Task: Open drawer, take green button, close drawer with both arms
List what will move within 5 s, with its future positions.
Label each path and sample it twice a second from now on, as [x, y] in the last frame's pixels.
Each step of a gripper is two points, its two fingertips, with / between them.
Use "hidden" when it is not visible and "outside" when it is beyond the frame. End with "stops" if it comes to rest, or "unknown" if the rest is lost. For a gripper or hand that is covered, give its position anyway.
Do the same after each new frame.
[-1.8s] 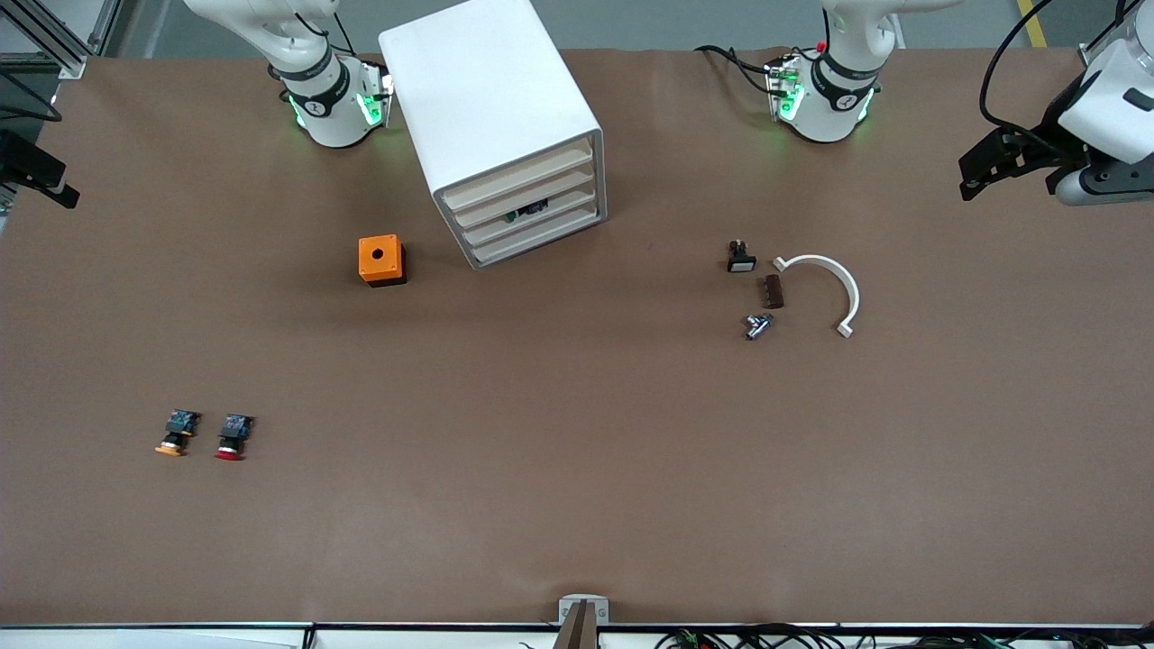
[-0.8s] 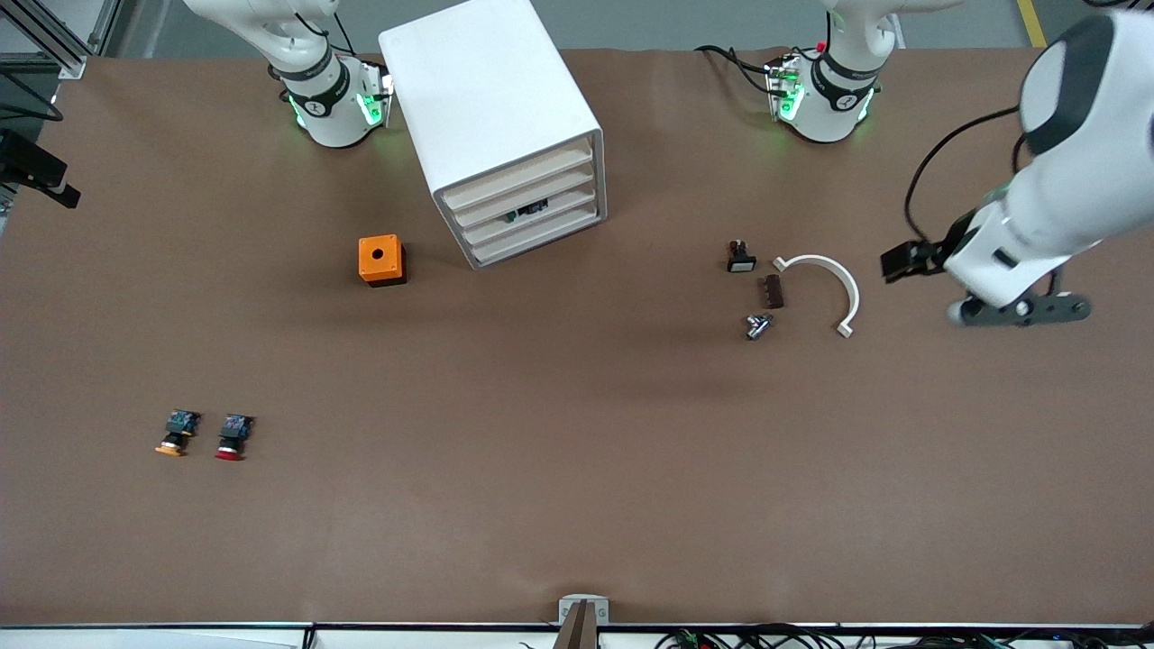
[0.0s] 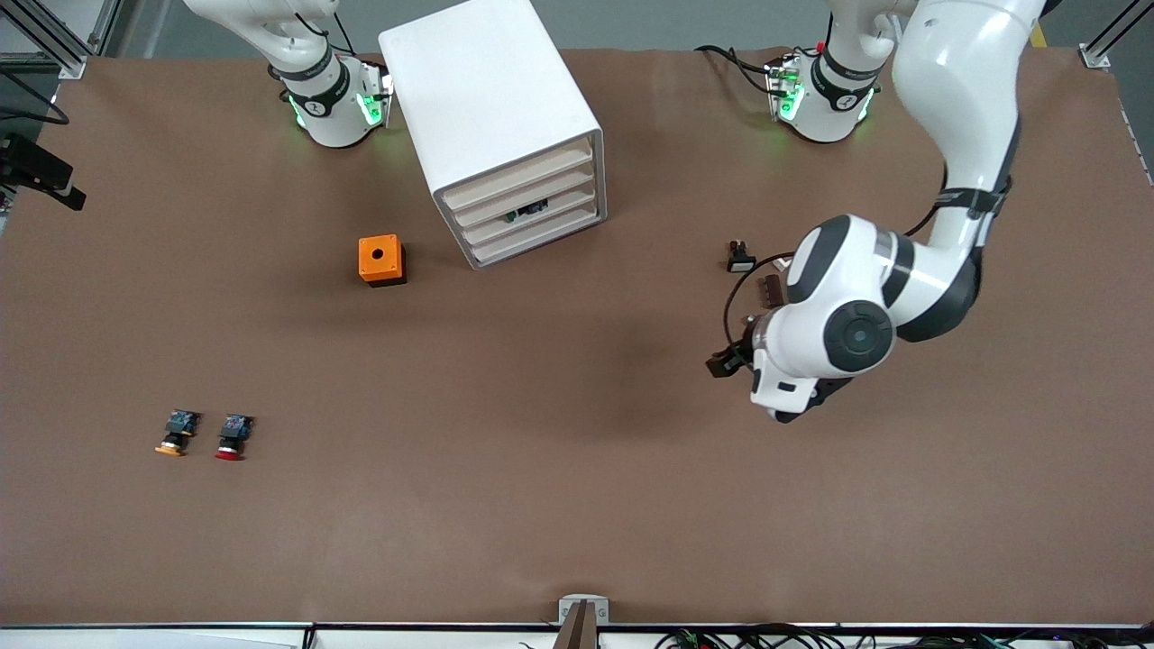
white drawer: [512, 175] [512, 175] [512, 175] [512, 175] [512, 175] [512, 175] [512, 175] [519, 189] [541, 236] [545, 247] [546, 251]
green push button: [526, 211] [526, 211] [526, 211] [526, 211] [526, 211] [526, 211] [526, 211] [535, 225] [559, 272] [563, 283] [564, 287]
robot's left gripper: [720, 356]/[764, 326] [648, 361]/[677, 320] [597, 327]/[610, 281] [569, 290]/[569, 249] [562, 244]/[560, 213] [554, 228]/[550, 204] [549, 211]/[547, 203] [559, 228]/[558, 223] [585, 279]/[584, 273] [603, 318]/[602, 291] [652, 379]/[651, 332]
robot's right gripper: [4, 202]/[80, 203] [4, 203]/[80, 204] [3, 203]/[80, 204] [4, 203]/[80, 203] outside/[76, 205] outside/[74, 205] outside/[71, 205] outside/[71, 205] outside/[74, 210] [37, 245]/[109, 246] [76, 301]/[143, 302]

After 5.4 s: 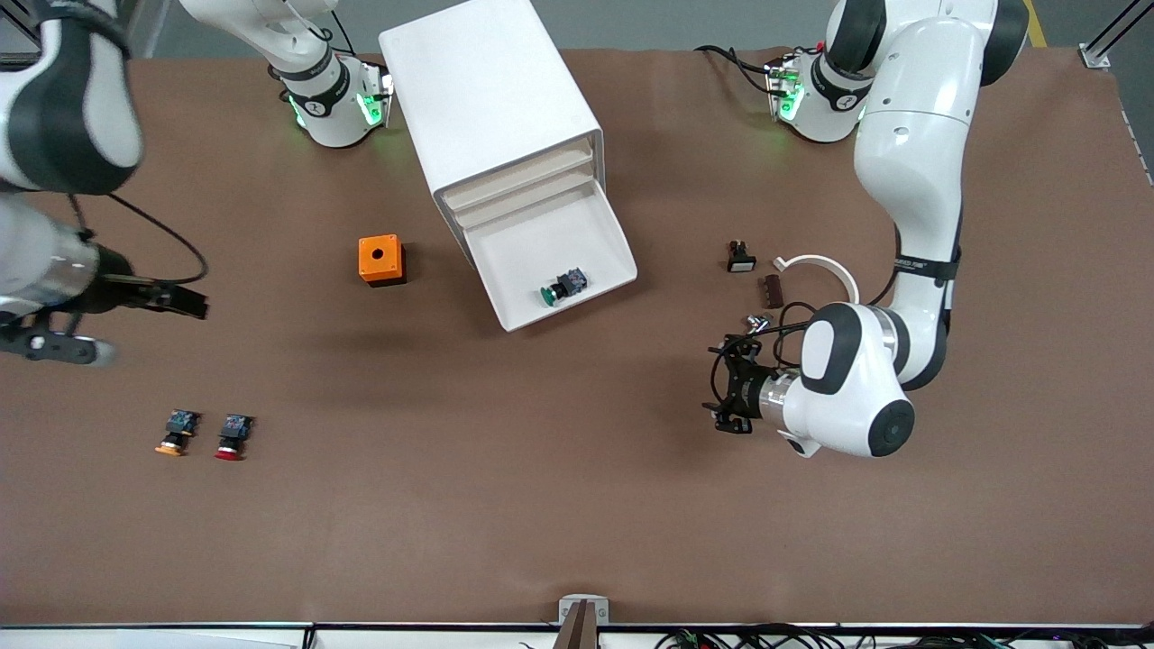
green push button: [564, 287] [564, 287] [564, 287] [564, 287] [564, 287] [564, 287] [555, 290] [546, 293] [418, 363] [324, 406] [302, 418]
robot's left gripper: [708, 400]/[712, 350] [753, 407]/[777, 360] [765, 402]/[810, 373] [775, 394]/[831, 381] [748, 390]/[803, 384] [731, 384]/[784, 378] [725, 385]/[778, 378] [726, 385]/[780, 379] [727, 384]/[780, 378] [722, 382]/[775, 375] [682, 375]/[734, 363]
robot's right gripper: [142, 300]/[206, 312] [329, 277]/[381, 306] [464, 270]/[502, 306] [526, 272]/[558, 309] [541, 264]/[571, 300] [551, 265]/[578, 296] [560, 277]/[573, 293] [544, 282]/[561, 298] [413, 346]/[436, 358] [314, 395]/[337, 400] [284, 413]/[306, 415]

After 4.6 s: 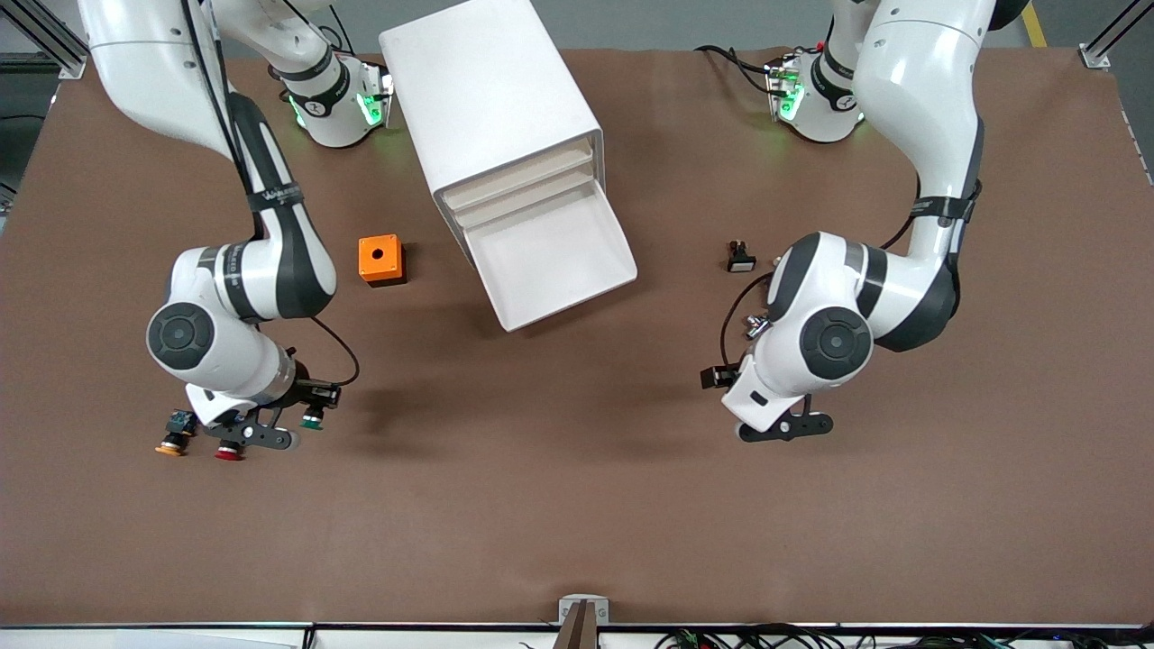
white drawer: [546, 251] [546, 251] [546, 251] [546, 251] [545, 248] [528, 212] [512, 175] stops
green push button: [314, 411] [301, 418] [288, 426] [281, 433] stops
robot's left gripper: [718, 380]/[771, 373] [676, 375]/[727, 363] [625, 363]/[672, 348] [604, 336]/[649, 321] [566, 317]/[610, 304] [534, 285]/[578, 271] [510, 245]/[552, 231] [509, 252]/[551, 236] [598, 364]/[641, 340] [718, 402]/[766, 374] [872, 365]/[934, 345]
robot's right gripper: [308, 398]/[331, 402] [283, 413]/[305, 416] [277, 421]/[299, 425] [271, 426]/[292, 429] [274, 433]/[296, 436] [271, 436]/[300, 441] [259, 439]/[306, 446] [231, 417]/[283, 425] [176, 353]/[235, 361] [106, 314]/[173, 314] [55, 308]/[123, 309]

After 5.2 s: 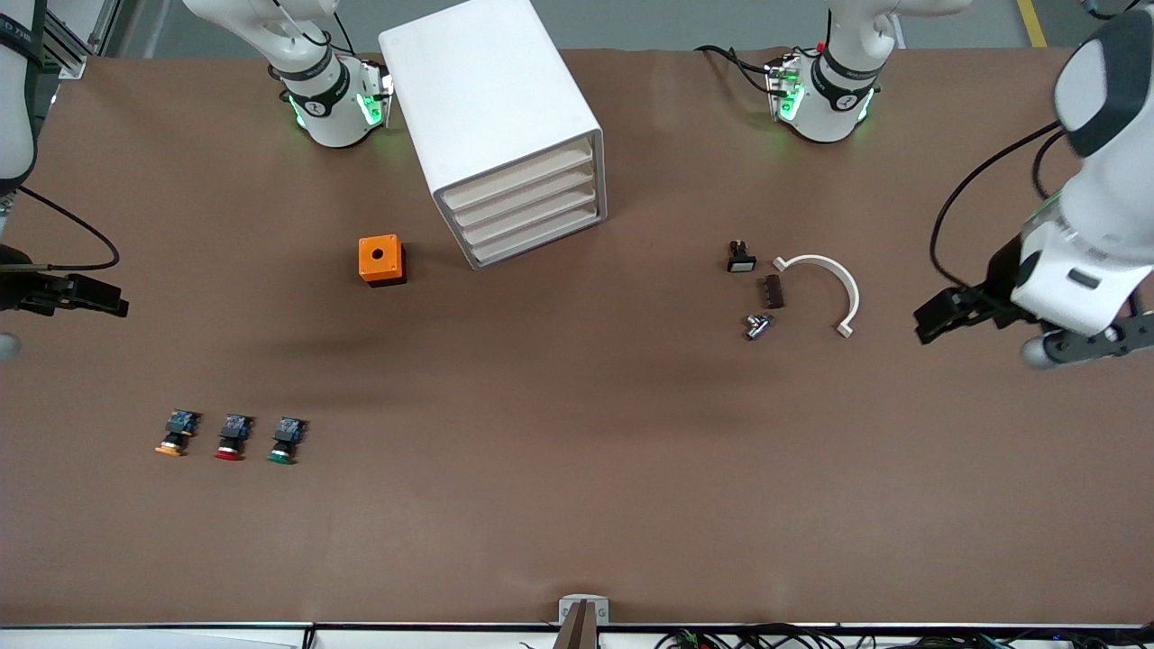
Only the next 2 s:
robot's left gripper: [924, 335]/[991, 319] [964, 238]/[1036, 229] [949, 195]/[1021, 189] [944, 197]/[1016, 192] [951, 214]/[1024, 209]
robot's right gripper: [54, 309]/[122, 310] [14, 282]/[89, 283] outside/[76, 243] outside/[73, 223] [8, 203]/[82, 204]

